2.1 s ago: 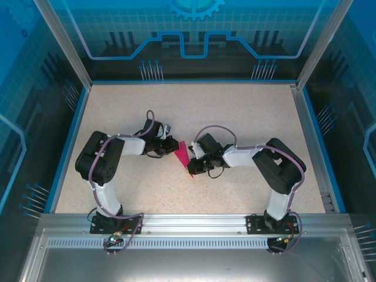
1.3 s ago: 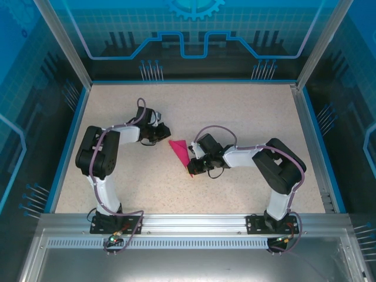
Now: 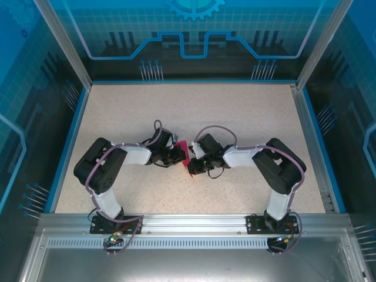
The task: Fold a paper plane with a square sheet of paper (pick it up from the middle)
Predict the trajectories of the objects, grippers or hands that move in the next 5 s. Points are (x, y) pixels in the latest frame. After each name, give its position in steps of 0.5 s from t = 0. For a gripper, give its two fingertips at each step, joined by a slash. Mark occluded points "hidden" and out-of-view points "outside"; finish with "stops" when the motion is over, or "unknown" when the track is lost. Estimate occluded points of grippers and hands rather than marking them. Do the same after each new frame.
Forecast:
pink folded paper plane: (183, 154) (183, 154) (183, 154) (183, 154) (183, 154) (183, 154) (183, 154) (183, 154) (184, 154) (191, 152) (204, 150)
robot's left gripper: (185, 159)/(186, 158) (178, 151)/(179, 150) (175, 146)/(176, 145) (165, 139)/(167, 138) (151, 135)/(158, 130) (157, 149)/(170, 145) (177, 154)/(189, 153) (179, 154)/(186, 154) (182, 154)/(183, 154) (187, 146)/(188, 146) (197, 148)/(197, 148)
robot's right gripper: (189, 171)/(189, 171) (190, 171)/(190, 171) (190, 171)/(190, 171) (190, 171)/(190, 171) (187, 153)/(195, 152) (218, 139)/(235, 141) (225, 144)/(241, 148) (225, 145)/(240, 149) (225, 145)/(241, 149) (226, 144)/(241, 148) (226, 143)/(241, 146)

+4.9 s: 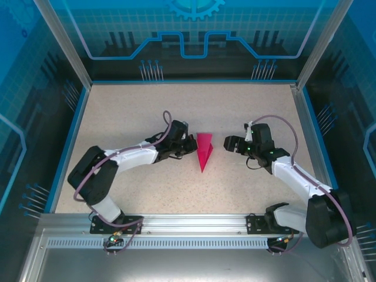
pink folded paper plane: (204, 149) (202, 157) (201, 157) (201, 158) (200, 158) (200, 158) (200, 159) (200, 158) (201, 157) stops
robot's left gripper: (196, 146)/(196, 146) (194, 156)/(194, 156) (192, 157)/(193, 157) (191, 158)/(192, 158) (190, 159)/(191, 158) (190, 159)/(190, 159) (190, 159)/(190, 159) (190, 159)/(190, 159) (172, 152)/(178, 147) (148, 160)/(163, 151) (146, 162)/(162, 153)
robot's right gripper: (227, 142)/(242, 145) (210, 152)/(219, 153) (200, 158)/(207, 158) (199, 162)/(207, 162) (196, 166)/(207, 166) (199, 166)/(208, 166) (198, 165)/(204, 166) (198, 167)/(204, 167) (205, 165)/(205, 165) (202, 163)/(202, 163) (200, 163)/(203, 163)

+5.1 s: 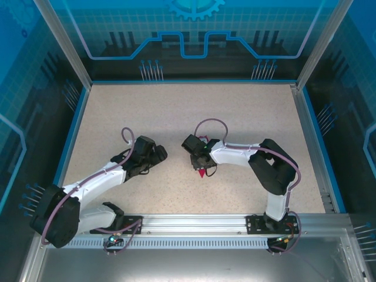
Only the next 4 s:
pink folded paper plane: (201, 155) (200, 155) (199, 152) (195, 134) stops
robot's left gripper: (146, 162)/(162, 153) (146, 162)/(162, 153) (146, 163)/(162, 154) (144, 165)/(161, 156) (141, 162)/(159, 153) (118, 144)/(138, 135) (99, 154)/(118, 145) (114, 136)/(133, 133) (122, 134)/(141, 133)
robot's right gripper: (200, 163)/(203, 163) (200, 161)/(204, 161) (201, 159)/(202, 159) (196, 142)/(196, 142) (189, 135)/(200, 133) (239, 115)/(262, 117) (264, 140)/(286, 144) (249, 132)/(270, 132) (244, 134)/(264, 132)

